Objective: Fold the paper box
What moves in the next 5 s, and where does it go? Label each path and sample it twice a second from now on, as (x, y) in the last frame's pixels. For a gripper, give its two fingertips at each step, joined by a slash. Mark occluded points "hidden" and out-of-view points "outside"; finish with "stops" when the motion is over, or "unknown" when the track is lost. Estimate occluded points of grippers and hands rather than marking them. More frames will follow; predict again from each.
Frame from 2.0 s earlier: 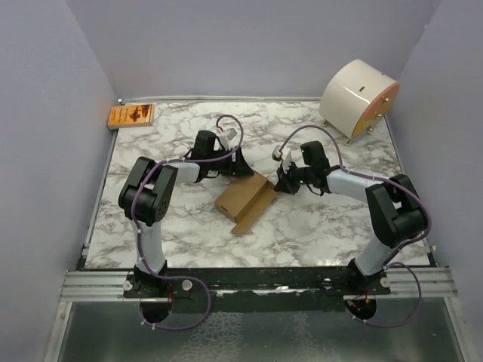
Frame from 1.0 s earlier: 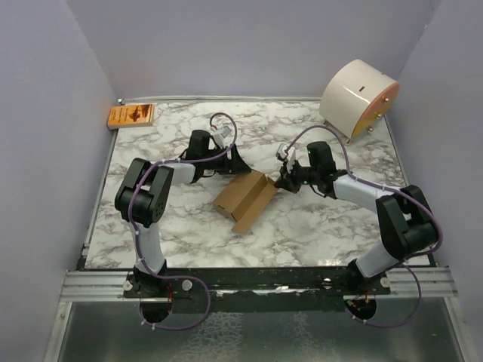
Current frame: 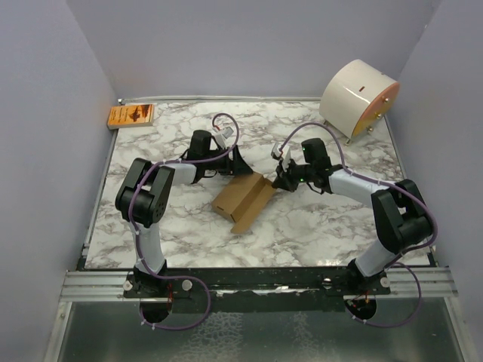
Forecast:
brown cardboard box: (244, 200) (244, 202) (244, 202) (245, 204) (246, 202) (246, 200) (246, 198) (246, 198) (250, 197) (259, 194) (267, 192)
robot's left gripper: (243, 171)/(252, 171) (245, 172)/(254, 172) (246, 172)/(255, 173) (250, 173)/(259, 175) (252, 172)/(261, 173) (241, 166)/(254, 167) (223, 169)/(237, 170) (209, 190)/(211, 190) (213, 210)/(213, 210) (226, 192)/(227, 192) (241, 173)/(243, 173)
robot's right gripper: (272, 185)/(272, 184) (272, 187)/(273, 186) (272, 188)/(273, 187) (273, 191)/(274, 190) (274, 190)/(275, 189) (273, 188)/(274, 185) (273, 188)/(276, 181) (274, 174)/(275, 172) (275, 174)/(275, 173) (281, 183)/(282, 182) (302, 174)/(304, 172)

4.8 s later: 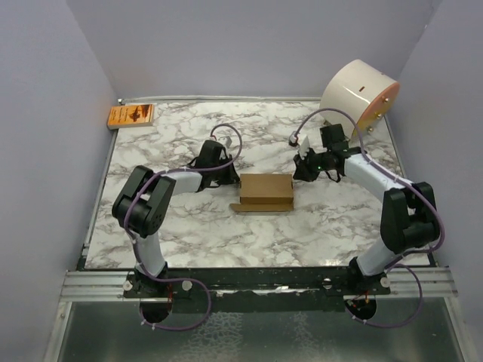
brown cardboard box: (266, 192) (268, 192) (268, 192) (268, 192) (268, 195) (267, 202) stops
robot's left gripper: (238, 179)/(239, 179) (228, 168)/(233, 168) (216, 201)/(229, 197) (224, 209)/(234, 202) (229, 206)/(236, 201) (231, 203)/(237, 199) (228, 207)/(236, 204) (227, 208)/(234, 205) (232, 203)/(234, 203) stops
robot's right gripper: (294, 177)/(295, 176) (287, 174)/(295, 155) (265, 160)/(268, 145) (264, 170)/(267, 161) (266, 180)/(269, 173) (269, 190)/(273, 186) stops

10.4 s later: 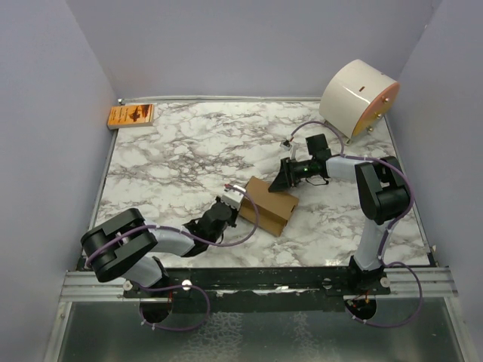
robot's left gripper: (237, 204)/(237, 204) (239, 199)/(239, 199) (240, 194)/(241, 195) (235, 193)/(247, 197) (234, 223)/(234, 223) (242, 196)/(242, 196) (232, 190)/(236, 190) (237, 217)/(247, 215) (249, 219)/(260, 215) (259, 227)/(270, 222) (265, 225)/(270, 222)
robot's right gripper: (270, 189)/(273, 188) (270, 189)/(273, 187) (270, 188)/(273, 187) (269, 189)/(272, 187) (269, 189)/(272, 187) (269, 187)/(272, 185) (271, 189)/(277, 187) (281, 193)/(286, 185) (282, 207)/(286, 203) stops

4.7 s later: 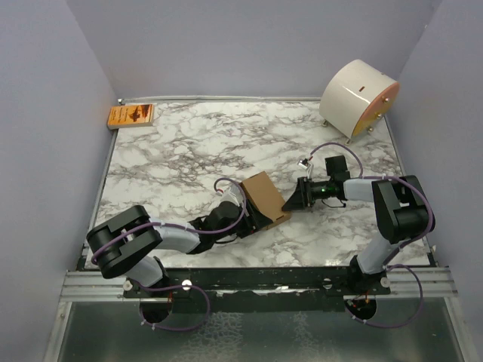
robot's left gripper: (262, 226)/(272, 221) (265, 225)/(271, 222) (270, 224)/(272, 222) (255, 231)/(267, 225) (214, 207)/(230, 197) (219, 198)/(233, 188) (224, 197)/(235, 188) (227, 196)/(236, 189) (231, 192)/(234, 190) (232, 187)/(232, 187) (222, 189)/(230, 185)
robot's right gripper: (282, 208)/(286, 206) (282, 207)/(285, 206) (280, 206)/(283, 205) (278, 209)/(280, 208) (275, 203)/(279, 198) (263, 187)/(266, 184) (260, 191)/(262, 190) (259, 191)/(261, 190) (259, 192)/(260, 191) (259, 191)/(260, 191) (266, 180)/(268, 173)

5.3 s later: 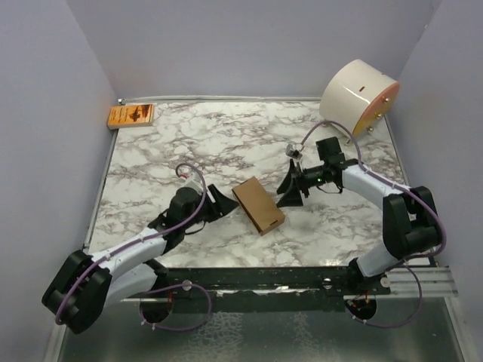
robot's left gripper: (229, 208)/(238, 204) (252, 236)/(263, 229) (260, 231)/(267, 226) (264, 230)/(266, 229) (264, 230)/(269, 227) (233, 215)/(249, 211) (225, 211)/(237, 204) (234, 198)/(239, 196) (220, 214)/(235, 208) (227, 206)/(239, 198) (239, 197)/(249, 189)
robot's right gripper: (277, 203)/(277, 191) (278, 214)/(279, 207) (277, 215)/(278, 211) (275, 213)/(277, 210) (272, 214)/(275, 207) (272, 201)/(275, 186) (261, 201)/(263, 195) (260, 203)/(263, 198) (263, 202)/(265, 201) (267, 201)/(268, 201) (267, 201)/(268, 201)

